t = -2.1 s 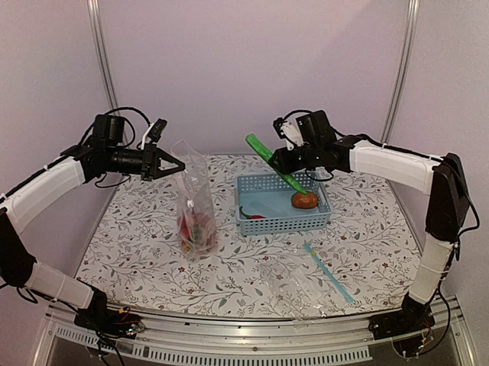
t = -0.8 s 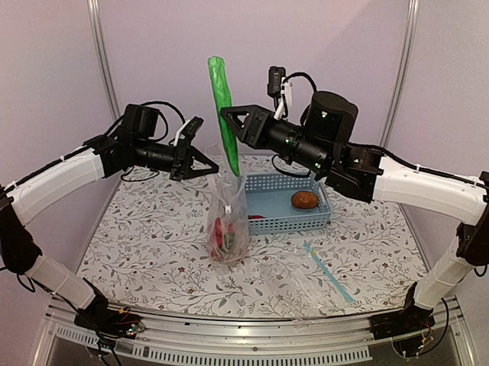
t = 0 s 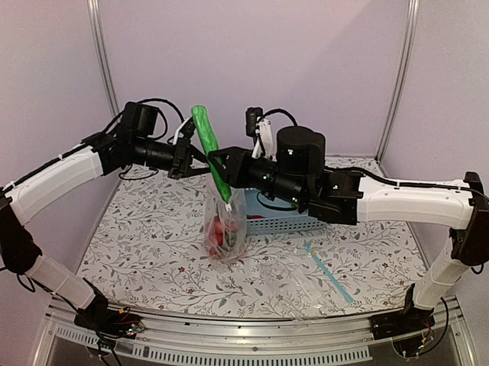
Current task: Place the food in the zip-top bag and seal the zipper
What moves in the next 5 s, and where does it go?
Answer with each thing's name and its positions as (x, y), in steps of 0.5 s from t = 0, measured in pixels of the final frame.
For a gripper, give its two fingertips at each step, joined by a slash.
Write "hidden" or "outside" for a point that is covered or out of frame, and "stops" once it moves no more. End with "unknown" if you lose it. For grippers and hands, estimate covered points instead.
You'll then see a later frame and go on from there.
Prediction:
clear zip-top bag with pink zipper: (225, 206) (225, 204) (223, 203) (217, 203) (215, 205) stops
long light green vegetable: (212, 157) (231, 221) (227, 226) (221, 227) (219, 230) (218, 230) stops
red chili pepper: (261, 218) (261, 218) (261, 218) (261, 218) (261, 218) (261, 218) (261, 218) (262, 218) (269, 214) (283, 207) (293, 190)
robot's left gripper: (216, 168)/(216, 168) (216, 168)/(216, 168) (215, 169)/(215, 169) (204, 169)/(204, 169) (202, 174)/(202, 174) (201, 174)/(201, 174) (200, 174)/(200, 174) stops
robot's right gripper: (210, 156)/(219, 157) (217, 158)/(235, 160) (245, 156)/(267, 154) (279, 161)/(300, 159) (275, 184)/(292, 179) (263, 206)/(277, 200) (253, 218)/(265, 210) (254, 220)/(265, 211) (262, 211)/(267, 208) (275, 201)/(279, 200) (276, 169)/(280, 168)

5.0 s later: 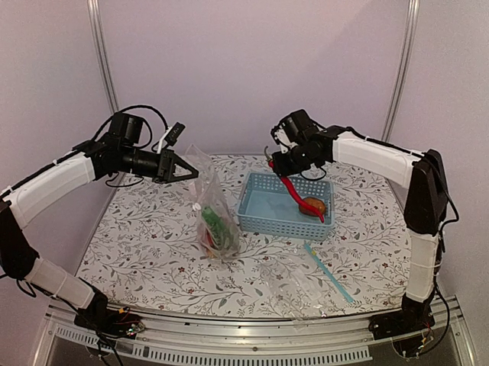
long light green vegetable: (215, 227) (215, 227) (215, 226) (218, 230) (219, 230) (219, 230) (219, 231) (220, 234) stops
red chili pepper: (293, 190) (299, 158) (268, 145) (239, 116) (215, 114) (206, 131) (210, 176) (217, 197) (219, 204) (218, 209) (217, 209)
robot's right gripper: (276, 169)/(280, 168) (282, 130)/(286, 130) (253, 113)/(258, 113) (230, 76)/(235, 77) (205, 78)/(211, 79) (195, 99)/(200, 99) (199, 146)/(204, 146) (207, 166)/(212, 166) (212, 177)/(218, 177) (208, 181)/(224, 179) (203, 177)/(224, 172)

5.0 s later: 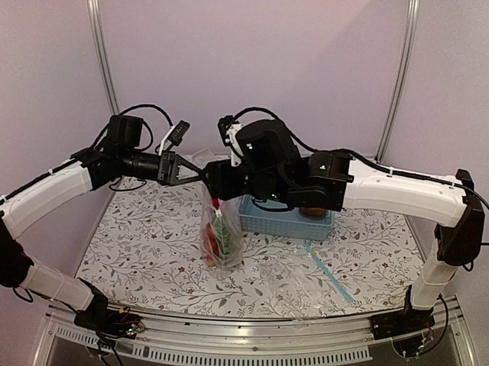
brown potato: (312, 207) (312, 207) (312, 207) (312, 207) (312, 207) (309, 209) (305, 210) (304, 209) (301, 202) (297, 177) (259, 150)
robot's right gripper: (201, 175)/(224, 170) (230, 145)/(260, 142) (289, 163)/(317, 163) (299, 193)/(322, 188) (301, 203)/(320, 194) (300, 211)/(318, 202) (296, 214)/(314, 203) (298, 213)/(312, 205) (294, 204)/(309, 197) (293, 182)/(309, 177) (252, 152)/(270, 147)

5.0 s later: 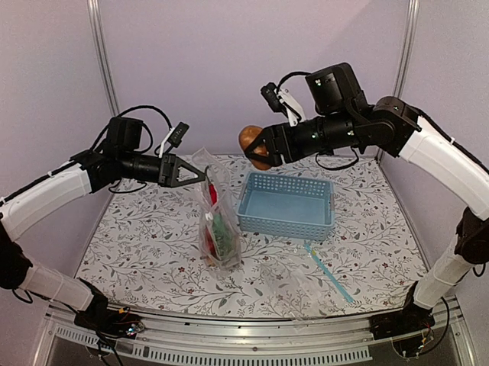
clear zip-top bag with pink zipper: (217, 210) (218, 210) (219, 210) (219, 210) (218, 210) (218, 209) (217, 209) (217, 209) (217, 209) (216, 213) (222, 223)
long light green vegetable: (220, 235) (220, 236) (221, 237) (222, 236) (222, 236) (222, 236) (222, 236) (222, 236) (223, 236) (226, 233) (238, 243)
red chili pepper: (215, 207) (216, 209) (217, 210) (218, 211) (217, 210) (217, 208) (215, 207) (215, 207) (215, 207) (212, 209) (217, 222)
brown potato: (256, 148) (235, 156) (213, 165) (215, 186) (213, 216) (212, 235) (212, 236) (212, 236) (211, 236) (212, 239) (224, 251)
bunch of small red fruits: (212, 244) (212, 244) (212, 244) (212, 244) (212, 246) (212, 246) (212, 246) (212, 246) (213, 247) (217, 253) (227, 262)
dark green cucumber: (226, 239) (226, 239) (226, 239) (226, 239) (226, 239) (226, 239) (226, 239) hidden hidden (233, 239) (244, 249)
robot's left gripper: (204, 177)/(204, 177) (205, 178)/(205, 178) (205, 179)/(205, 179) (205, 178)/(205, 178) (205, 178)/(205, 178) (204, 177)/(204, 177) (203, 176)/(203, 176) (202, 175)/(202, 175) (202, 175)/(202, 175) (182, 161)/(192, 165) (182, 147)/(185, 171)
robot's right gripper: (248, 152)/(266, 147) (202, 166)/(223, 158) (206, 174)/(229, 166) (209, 184)/(235, 172) (207, 184)/(235, 171) (211, 177)/(238, 163) (208, 226)/(232, 207) (207, 230)/(229, 217) (220, 224)/(222, 223) (220, 207)/(220, 207) (232, 209)/(232, 209)

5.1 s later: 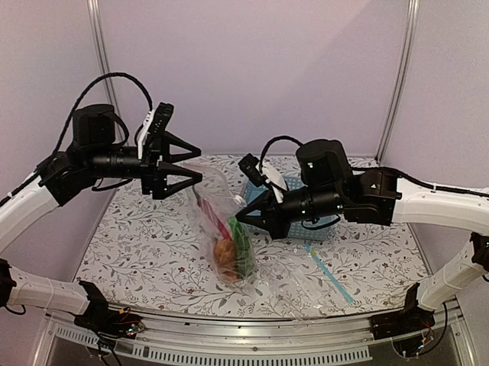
clear zip-top bag with pink zipper: (223, 224) (228, 231) (230, 235) (231, 236) (231, 236) (231, 237) (231, 237) (231, 237) (231, 235) (233, 235) (235, 233)
long light green vegetable: (240, 245) (246, 249) (249, 250) (250, 250) (252, 249) (258, 246) (263, 247) (263, 246) (264, 244) (266, 242) (269, 240)
red chili pepper: (218, 223) (223, 228) (226, 232) (227, 233) (226, 232) (222, 233) (221, 241) (221, 241) (222, 239) (224, 238) (226, 238)
brown potato: (225, 253) (231, 256) (233, 257) (234, 258) (236, 257) (242, 258) (249, 262) (249, 262) (251, 260) (254, 259) (256, 256)
clear zip-top bag with blue zipper: (304, 282) (304, 282) (304, 282) (304, 282) (305, 282) (311, 281) (321, 280) stops
bunch of small red fruits: (228, 264) (233, 268) (234, 269) (235, 269) (235, 269) (237, 267) (242, 270) (242, 270) (243, 269) stops
dark green cucumber: (246, 251) (252, 254) (255, 255) (256, 254) (257, 253) (263, 252) (270, 254) (270, 253) (271, 251) (273, 250) (276, 248)
robot's left gripper: (200, 153)/(201, 177) (247, 182)/(243, 202) (252, 196)/(249, 212) (255, 203)/(253, 215) (254, 207)/(254, 209) (251, 198)/(251, 199) (251, 202)/(251, 204) (251, 201)/(251, 203) (251, 196)/(251, 198) stops
robot's right gripper: (237, 217)/(237, 217) (250, 224)/(250, 224) (252, 224)/(252, 224) (252, 222)/(252, 222) (252, 223)/(254, 221) (257, 221)/(264, 209) (251, 211)/(257, 202) (251, 208)/(251, 208) (255, 202)/(255, 202) (259, 200)/(259, 200) (264, 195)/(264, 195)

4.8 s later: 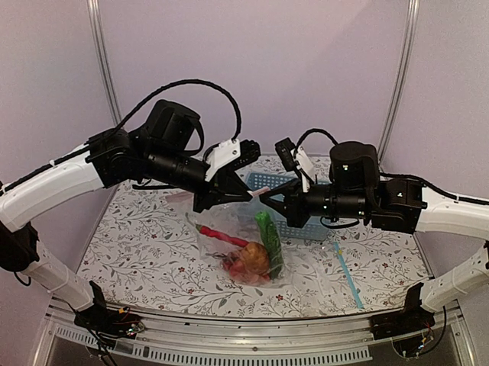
clear zip-top bag with pink zipper: (234, 234) (237, 231) (241, 226) (246, 222) (249, 220) (251, 218) stops
long light green vegetable: (268, 241) (270, 237) (275, 230) (279, 224) (280, 222) (283, 220) stops
red chili pepper: (225, 238) (228, 237) (233, 236) (239, 236) (243, 234) (244, 233) stops
brown potato: (255, 258) (258, 254) (265, 248) (272, 243) (274, 242) stops
bunch of small red fruits: (244, 268) (246, 265) (250, 260) (254, 258) stops
dark green cucumber: (275, 249) (278, 246) (285, 236) (289, 230) (291, 227) (293, 225) (295, 224) stops
robot's left gripper: (250, 196)/(250, 197) (245, 192)/(245, 194) (240, 190)/(240, 191) (234, 191)/(234, 193) (225, 190)/(226, 192) (216, 190)/(216, 191) (202, 191)/(202, 193) (197, 191)/(198, 193) (194, 190)/(197, 196) (185, 177)/(200, 199) (173, 164)/(191, 178)
robot's right gripper: (262, 196)/(262, 196) (266, 192)/(266, 192) (274, 186)/(274, 186) (284, 180)/(284, 180) (290, 179)/(290, 179) (294, 177)/(294, 177) (298, 177)/(298, 177) (299, 177)/(299, 177) (293, 179)/(312, 177) (297, 175)/(324, 172) (316, 169)/(343, 167)

